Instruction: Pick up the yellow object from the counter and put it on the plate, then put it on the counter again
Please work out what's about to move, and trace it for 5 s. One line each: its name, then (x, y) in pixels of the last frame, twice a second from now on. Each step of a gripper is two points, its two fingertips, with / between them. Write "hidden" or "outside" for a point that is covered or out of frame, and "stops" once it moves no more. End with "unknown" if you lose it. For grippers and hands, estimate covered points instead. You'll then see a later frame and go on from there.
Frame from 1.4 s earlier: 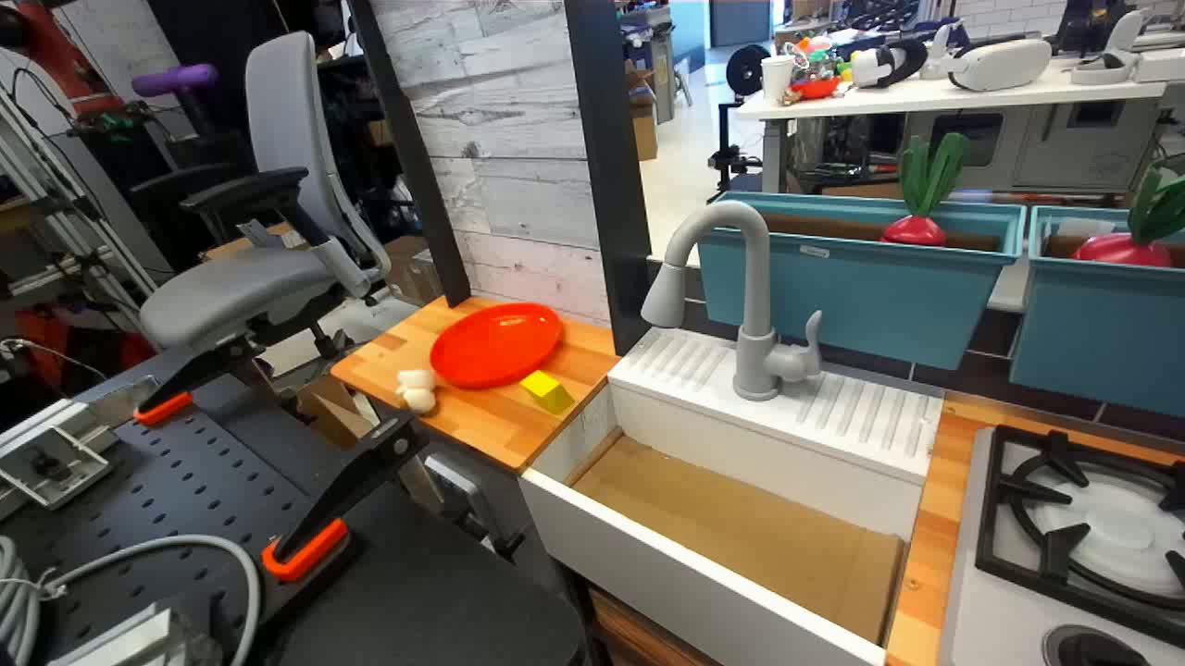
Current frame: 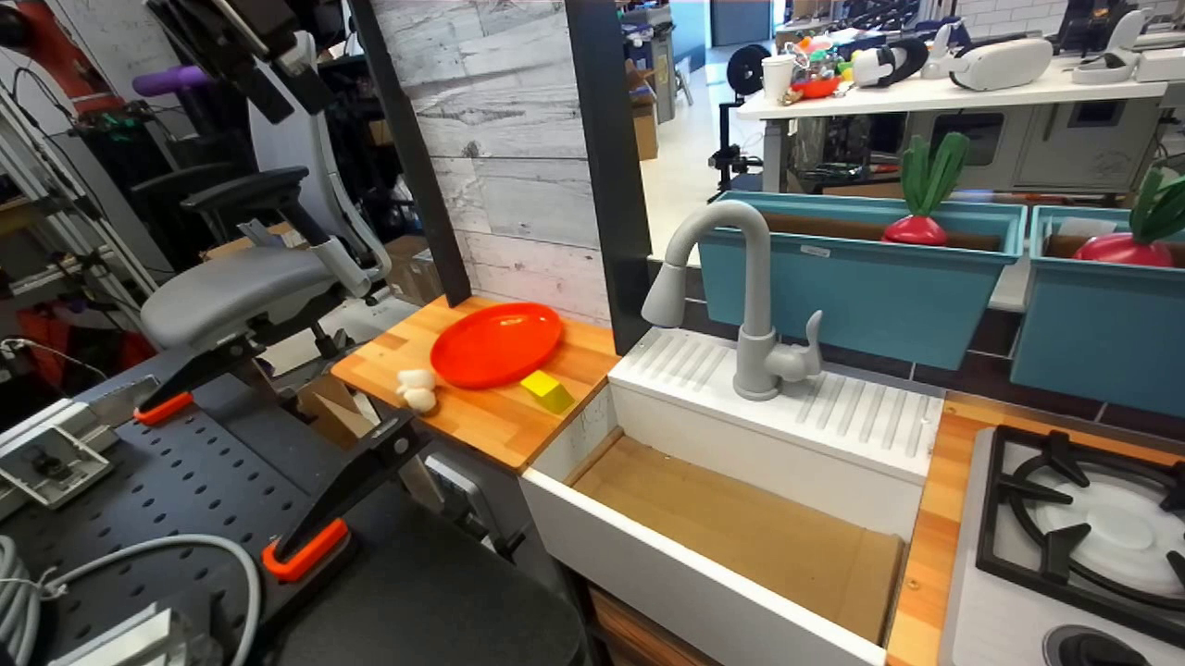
yellow block: (546, 390) (546, 390) (546, 390) (546, 390) (546, 389) (531, 369) (499, 333) (490, 325) (495, 331) (507, 340) (507, 340)
gripper: (323, 105)/(287, 116) (423, 211)/(381, 206) (521, 316)/(480, 292) (555, 392)/(522, 362) (570, 410)/(546, 388) (555, 384)/(537, 370) (516, 331)/(498, 319) (501, 318)/(482, 308) (518, 340)/(499, 331) (530, 348)/(511, 338) (543, 330)/(506, 314)

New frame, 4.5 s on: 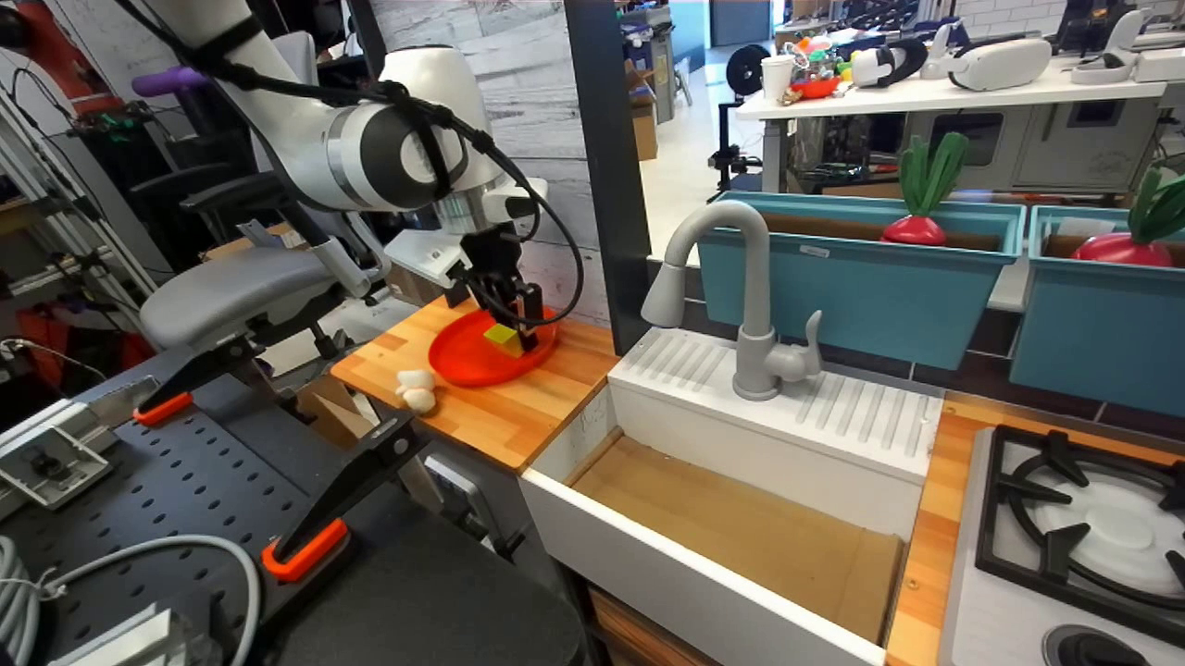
yellow block: (507, 340) (507, 340) (507, 340) (507, 340) (507, 340) (507, 340) (507, 340) (506, 339) (493, 334) (458, 331) (409, 333)
gripper: (531, 347)/(511, 338) (543, 328)/(506, 312) (510, 299)/(472, 283) (479, 318)/(442, 299) (486, 331)/(449, 310) (508, 339)/(471, 319) (528, 343)/(490, 324) (525, 346)/(495, 332) (518, 344)/(500, 336) (471, 326)/(453, 318) (415, 329)/(397, 322)

